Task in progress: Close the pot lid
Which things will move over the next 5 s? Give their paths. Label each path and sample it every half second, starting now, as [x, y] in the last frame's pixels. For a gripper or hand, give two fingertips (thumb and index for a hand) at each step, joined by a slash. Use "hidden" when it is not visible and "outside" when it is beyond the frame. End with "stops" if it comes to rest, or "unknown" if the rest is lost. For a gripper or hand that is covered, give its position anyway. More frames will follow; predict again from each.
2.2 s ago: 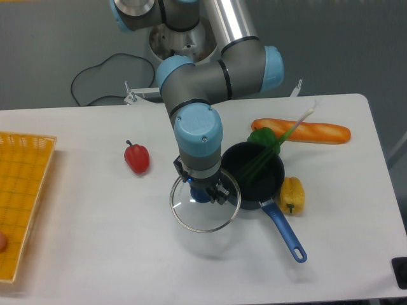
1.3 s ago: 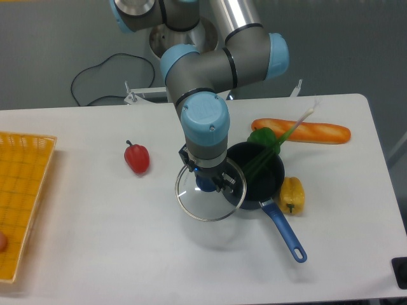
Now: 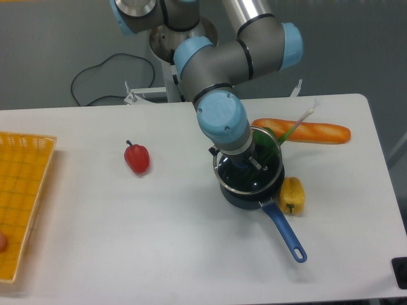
glass lid with blue knob: [248, 160] [257, 162] [259, 165] [259, 167] [258, 166] [256, 166] [254, 167] stops
gripper: [250, 161]/[241, 151] [264, 157]/[255, 147] [260, 169]/[251, 159] [264, 164]/[254, 154] [263, 164]/[253, 153] [260, 164]/[251, 154] stops

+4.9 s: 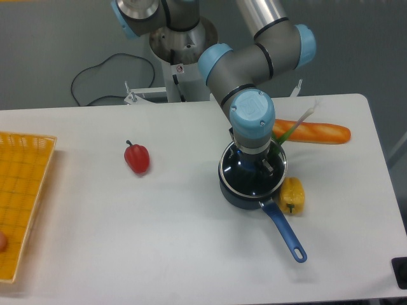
human hand: outside outside outside outside outside outside outside outside outside [278, 262]/[296, 268] [283, 255]/[292, 252]
gripper: [258, 166]/[248, 155] [257, 167]/[248, 155] [258, 168]/[246, 154] [257, 168]/[246, 155] [258, 169]/[245, 154] [259, 170]/[244, 152] [260, 171]/[244, 151] [266, 172]/[244, 147] [269, 164]/[246, 138] [294, 127]/[272, 99] [322, 98]/[306, 68]

